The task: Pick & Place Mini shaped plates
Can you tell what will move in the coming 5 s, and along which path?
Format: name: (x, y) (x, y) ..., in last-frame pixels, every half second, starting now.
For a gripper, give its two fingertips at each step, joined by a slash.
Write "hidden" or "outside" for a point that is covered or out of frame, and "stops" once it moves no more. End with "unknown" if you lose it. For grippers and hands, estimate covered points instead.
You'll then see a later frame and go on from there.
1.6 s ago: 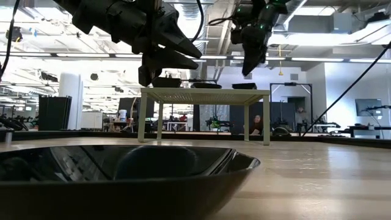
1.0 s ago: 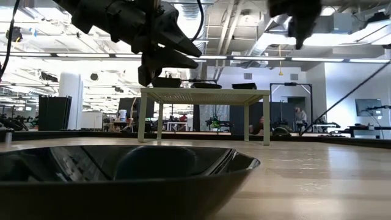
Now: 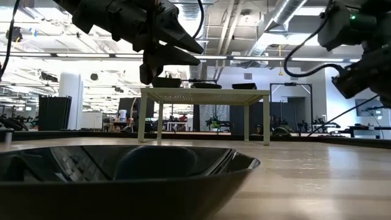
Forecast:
black square mini dish: hidden hidden hidden hidden (259, 60) (247, 77) (245, 80) (244, 84) stops
robot's left gripper: (200, 62)/(202, 53) (200, 62)/(202, 53) (200, 62)/(202, 53) (200, 61)/(203, 51) (202, 57)/(205, 48) (202, 57)/(205, 48) (202, 57)/(205, 48) (203, 57)/(205, 47) (202, 54)/(204, 44) (199, 44)/(200, 33) (201, 45)/(203, 34)
robot's right gripper: outside outside outside (282, 47)/(282, 47) (248, 48)/(248, 48) (244, 69)/(244, 69) (244, 71)/(244, 71) (244, 71)/(244, 72) (251, 42)/(250, 45) (335, 43)/(327, 51) outside

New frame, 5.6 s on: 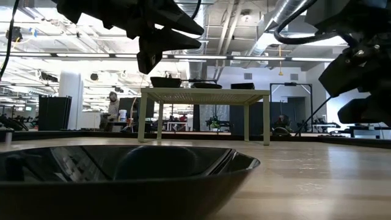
black shallow curved mini plate: hidden hidden (331, 73) (211, 36) (211, 69) (206, 79) (206, 84) stops
robot's left gripper: (201, 45)/(203, 34) (201, 43)/(204, 32) (203, 41)/(204, 30) (202, 34)/(204, 23) stops
robot's right gripper: outside outside (305, 76)/(305, 76) (222, 35)/(222, 35) (222, 69)/(222, 69) (219, 75)/(219, 76) (218, 72)/(220, 73) (228, 75)/(228, 75) (213, 73)/(214, 73) (211, 76)/(213, 78) (208, 84)/(210, 85)

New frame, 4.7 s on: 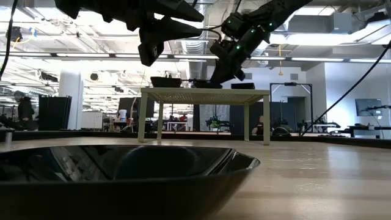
black shallow curved mini plate: (206, 84) (207, 81) (211, 76) (208, 84) (208, 84) (208, 84) (208, 84) (208, 84) (208, 84) hidden (208, 84)
black shallow curved mini plate: (116, 183) (116, 183) (116, 183) (116, 183) (116, 183) (116, 183) (116, 183) (108, 180) (99, 176) (216, 69) (200, 48)
robot's left gripper: (202, 32)/(203, 20) (202, 32)/(203, 20) (202, 32)/(203, 20) (200, 28)/(201, 15) (194, 15)/outside (175, 65)/(174, 40) (152, 141)/(149, 104) (142, 164)/(137, 133) (130, 162)/(129, 159) (207, 61)/(207, 60) (184, 52)/(184, 52)
robot's right gripper: (210, 82)/(211, 84) (209, 84)/(209, 85) (215, 73)/(215, 73) (215, 76)/(216, 77) (215, 60)/(216, 63) (237, 33)/(236, 37) (240, 27)/(238, 32) (243, 22)/(239, 27) (244, 20)/(240, 25) (254, 17)/(250, 22) (269, 23)/(265, 27)

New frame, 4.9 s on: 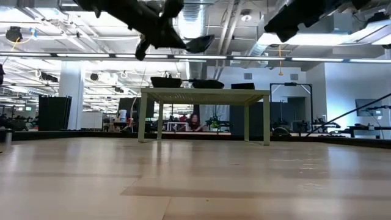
black shallow curved mini plate: (200, 45) (202, 63) (207, 81) stops
black square mini dish: hidden hidden hidden hidden hidden hidden hidden hidden (87, 107) (123, 81) (168, 49)
robot's left gripper: (185, 45)/(185, 45) (189, 63)/(189, 62) (187, 64)/(190, 62) (202, 11)/(203, 4) (89, 46)/(96, 27) outside outside outside (33, 128)/(34, 128) (156, 86)/(157, 86) (177, 64)/(178, 63)
robot's right gripper: (270, 24)/(266, 28) (268, 23)/(264, 28) (267, 21)/(263, 25) (262, 36)/(258, 39) (235, 22)/(232, 25) (215, 30)/(209, 30) (200, 36)/(190, 35) (202, 40)/(192, 39) (214, 37)/(202, 37) (238, 31)/(221, 28) (218, 32)/(204, 24)

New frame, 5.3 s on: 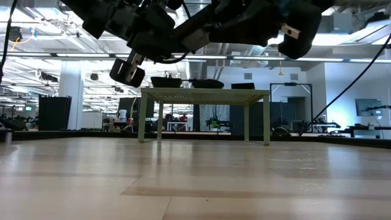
black square mini dish: (195, 29) (197, 32) (202, 46) (237, 33) (246, 58) (243, 75) (243, 79) (242, 81) (242, 82) (243, 82) (244, 85)
robot's left gripper: (188, 50)/(189, 49) (191, 56)/(192, 53) (192, 65)/(198, 52) (192, 66)/(199, 52) (192, 66)/(199, 52) (193, 66)/(199, 51) (193, 65)/(199, 51) (193, 65)/(199, 51) (193, 64)/(200, 50) (194, 62)/(200, 48) (195, 61)/(201, 46)
robot's right gripper: (211, 36)/(201, 29) (209, 38)/(203, 34) (216, 49)/(213, 48) (246, 42)/(243, 40) (245, 56)/(246, 55) (242, 77)/(242, 76) (243, 74)/(243, 71) (238, 69)/(239, 65) (242, 71)/(243, 67) (245, 76)/(245, 73) (245, 77)/(246, 74)

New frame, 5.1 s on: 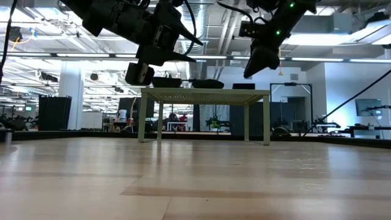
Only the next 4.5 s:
black deep rounded mini dish: hidden hidden hidden hidden hidden hidden hidden (7, 114) (121, 74) (187, 40)
robot's left gripper: (195, 60)/(201, 46) (188, 45)/(192, 27) (104, 93)/(112, 81) outside outside outside outside outside (138, 40)/(138, 40) (165, 22)/(165, 22)
robot's right gripper: (245, 77)/(245, 74) (238, 66)/(237, 64) (238, 58)/(236, 56) (236, 66)/(234, 64) (231, 83)/(229, 80) (228, 83)/(225, 80) (225, 81)/(223, 78) (213, 67)/(210, 64) (209, 38)/(202, 38) (221, 26)/(210, 27)

